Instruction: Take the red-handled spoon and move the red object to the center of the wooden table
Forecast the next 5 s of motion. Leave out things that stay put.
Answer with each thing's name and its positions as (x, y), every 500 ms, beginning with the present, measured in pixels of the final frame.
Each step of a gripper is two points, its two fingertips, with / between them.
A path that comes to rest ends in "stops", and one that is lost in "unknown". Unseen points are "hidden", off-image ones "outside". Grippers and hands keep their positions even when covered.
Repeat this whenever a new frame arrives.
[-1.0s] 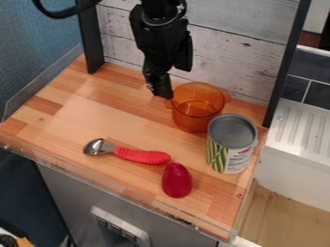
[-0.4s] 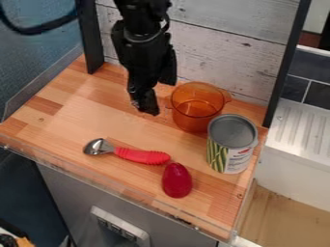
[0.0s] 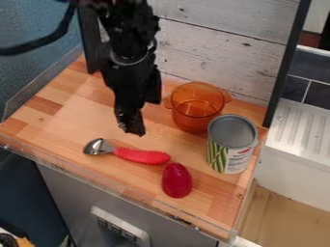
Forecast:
red-handled spoon: (127, 153) (127, 153) (127, 153) (127, 153) (126, 155) (133, 130) (193, 141) (234, 184) (248, 209) (225, 199) (191, 178)
red egg-shaped object: (177, 180) (177, 180) (177, 180) (177, 180) (177, 180) (177, 180) (177, 180) (177, 180) (177, 180) (167, 172) (151, 154)
black robot gripper: (139, 135)/(156, 103) (136, 156)/(150, 128) (137, 165)/(150, 142) (139, 166)/(147, 152) (138, 168)/(145, 153) (147, 145)/(154, 131) (205, 159)/(211, 143) (245, 205)/(253, 187) (260, 230)/(268, 210) (235, 217)/(243, 199) (201, 193)/(207, 175)

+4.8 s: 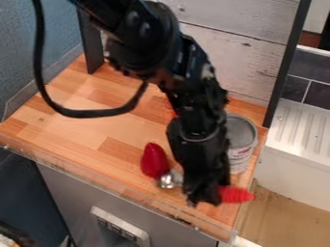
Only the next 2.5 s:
red-handled spoon: (206, 188) (175, 165) (164, 144) (148, 129) (134, 121) (131, 130)
red egg-shaped object: (155, 161) (147, 145) (150, 134) hidden hidden hidden
black robot gripper: (215, 204)/(222, 186) (184, 178)/(190, 161) (174, 156)/(180, 139) (159, 139)/(164, 124) (146, 131)/(152, 116) (143, 142)/(149, 126)

